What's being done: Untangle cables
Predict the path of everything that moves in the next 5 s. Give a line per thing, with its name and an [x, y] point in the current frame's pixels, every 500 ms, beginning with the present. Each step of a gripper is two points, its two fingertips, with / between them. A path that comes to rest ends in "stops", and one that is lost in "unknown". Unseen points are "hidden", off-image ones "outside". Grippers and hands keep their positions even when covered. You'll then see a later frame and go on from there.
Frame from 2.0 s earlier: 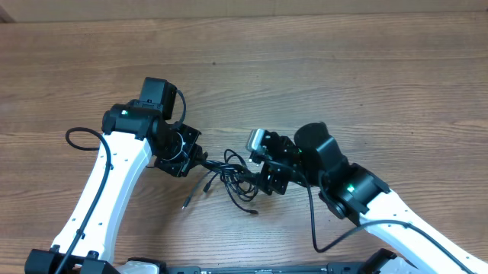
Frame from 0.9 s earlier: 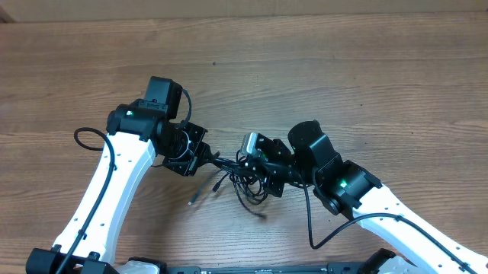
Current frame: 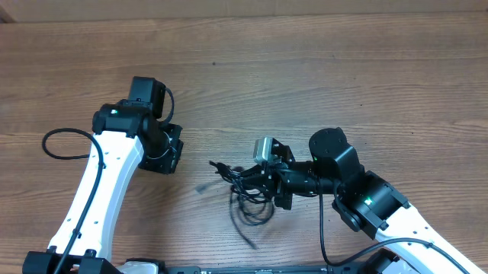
black cable bundle: [244, 195] [246, 197] [248, 198] [250, 196] [251, 192] [253, 188] [249, 193] [246, 197] [246, 194] [247, 190] [238, 191]
robot's left gripper: [178, 158]/[178, 157] [177, 167]/[184, 150] [207, 162]/[217, 141] [211, 163]/[222, 146] [212, 169]/[222, 152] [217, 160]/[218, 159] [200, 160]/[201, 160] [193, 165]/[195, 160] [204, 184]/[216, 163] [217, 172]/[217, 172] [206, 177]/[207, 176]
robot's right gripper: [238, 178]/[238, 178] [238, 179]/[238, 179] [237, 177]/[237, 177] [239, 169]/[239, 169] [241, 161]/[241, 161] [238, 164]/[238, 164] [239, 168]/[239, 168] [239, 178]/[239, 178] [239, 167]/[239, 167] stops

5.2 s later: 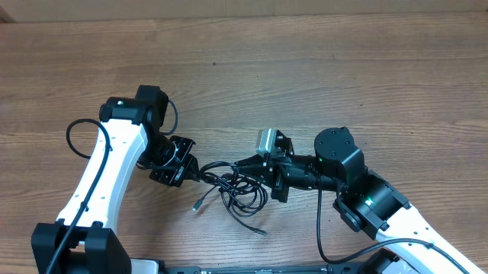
black cable bundle: [235, 192] [231, 193] [228, 195] [225, 197] [224, 198] [222, 199] [218, 200] [215, 197] [215, 195] [217, 192] [219, 195]
robot's left gripper: [199, 179]/[199, 179] [198, 180]/[198, 179] [209, 179]/[209, 179] [209, 179]/[210, 179] [209, 178]/[209, 178] [209, 178]/[209, 178] [195, 182]/[195, 182] [193, 187]/[193, 187] [199, 186]/[199, 185] [202, 183]/[202, 183] [202, 183]/[202, 183]
robot's right gripper: [235, 166]/[235, 166] [234, 184]/[243, 156] [243, 196]/[250, 162] [238, 190]/[241, 172] [231, 203]/[234, 183] [231, 195]/[231, 194] [230, 194]/[230, 193] [233, 188]/[250, 157] [229, 204]/[240, 170] [230, 201]/[237, 180] [222, 205]/[225, 196]

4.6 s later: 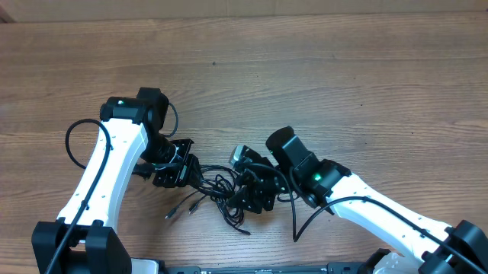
black cable bundle: [218, 192] [220, 196] [218, 197] [217, 199] [217, 199] [217, 200] [212, 194] [204, 183] stops
robot's left gripper: [202, 183]/[202, 183] [203, 183]/[203, 183] [204, 183]/[204, 183] [204, 181]/[204, 181] [191, 175]/[191, 175] [191, 175]/[191, 175] [188, 176]/[188, 176] stops
robot's right gripper: [228, 203]/[234, 184] [222, 202]/[224, 195] [224, 195]/[224, 194] [222, 201]/[222, 201] [220, 199]/[220, 199] [213, 189]/[213, 189] [206, 182]/[206, 182] [219, 197]/[230, 165] [214, 191]/[223, 165] [213, 193]/[219, 174] [214, 185]/[214, 185]

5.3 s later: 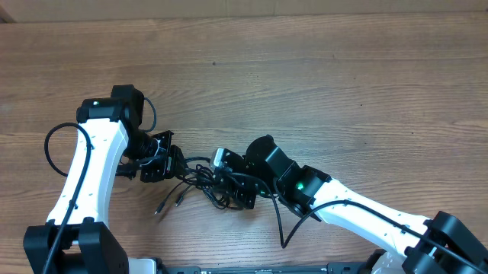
black cable bundle: [204, 183] [205, 183] [206, 184] [219, 180] [215, 178] [211, 181] [212, 180] [213, 175] [210, 173] [205, 170] [205, 170]
robot's right gripper: [213, 189]/[215, 181] [210, 191]/[214, 177] [211, 183]/[211, 183] [226, 156]/[226, 156] [229, 152]/[233, 147] [229, 163]/[254, 145] [229, 183]/[249, 157] [229, 189]/[245, 167] [224, 188]/[236, 164] [211, 171]/[221, 144] [210, 193]/[219, 166]

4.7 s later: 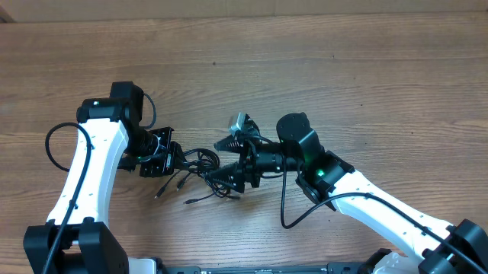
robot's left gripper: [186, 167]/[186, 167] [191, 163]/[191, 163] [193, 161]/[193, 161] [193, 160]/[193, 160] [193, 154]/[193, 154] [189, 147]/[199, 148] [178, 146]/[206, 150] [169, 156]/[200, 152] [172, 164]/[202, 155] [177, 165]/[207, 155] [177, 159]/[204, 149]
robot's right gripper: [207, 174]/[215, 147] [204, 206]/[214, 178] [217, 207]/[235, 185] [226, 193]/[250, 171] [230, 189]/[253, 165] [226, 185]/[250, 159] [226, 186]/[251, 160] [226, 186]/[251, 160] [226, 185]/[251, 159] [225, 187]/[248, 161] [223, 190]/[246, 164]

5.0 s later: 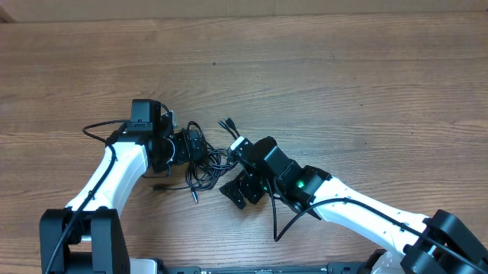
black cable bundle: [205, 163] [204, 161] [204, 163] [211, 160] [219, 158] [227, 155] [230, 158] [231, 160] [231, 163] [229, 168] [227, 177]
robot's left gripper: [177, 159]/[204, 149] [185, 159]/[193, 156] [194, 159]/[194, 159] [195, 138]/[195, 138] [206, 140]/[206, 140] [214, 144]/[215, 144] [216, 145]/[216, 145] [219, 148]/[219, 148] [217, 149]/[217, 149] [217, 151]/[217, 151] [216, 163]/[216, 163]
robot's right gripper: [223, 190]/[246, 164] [223, 191]/[246, 165] [224, 189]/[245, 167] [222, 178]/[245, 151] [224, 177]/[250, 150] [234, 154]/[261, 138] [227, 165]/[249, 144] [220, 159]/[242, 143] [229, 151]/[233, 148] [234, 145]/[234, 145] [263, 125]/[263, 125]

